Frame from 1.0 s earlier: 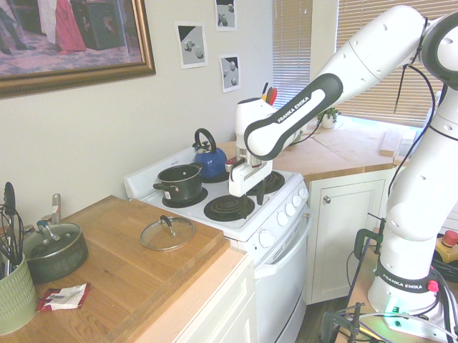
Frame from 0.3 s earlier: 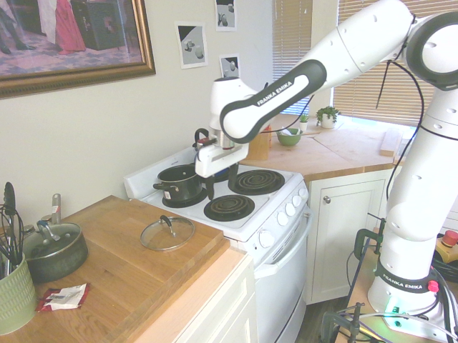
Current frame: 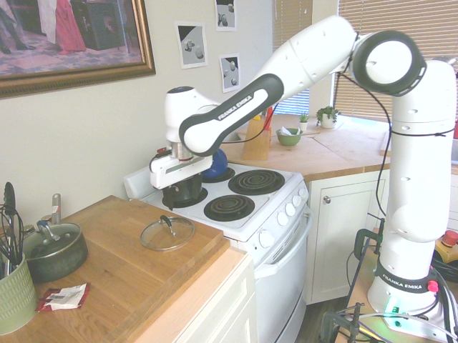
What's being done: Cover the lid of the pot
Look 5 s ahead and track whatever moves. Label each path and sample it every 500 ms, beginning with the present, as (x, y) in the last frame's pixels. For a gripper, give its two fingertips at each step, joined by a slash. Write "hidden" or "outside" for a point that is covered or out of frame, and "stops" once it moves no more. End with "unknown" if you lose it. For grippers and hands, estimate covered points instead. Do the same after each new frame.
glass pot lid: (167, 233) (167, 233) (168, 233) (168, 233) (168, 232) (169, 230) (168, 207) (177, 167) stops
robot gripper: (171, 211)/(195, 199) (160, 224)/(185, 212) (159, 229)/(180, 219) (162, 228)/(176, 222) (165, 228)/(173, 225) (165, 227)/(172, 224) (164, 202)/(171, 201) (172, 159)/(179, 159) (172, 160)/(178, 160) stops

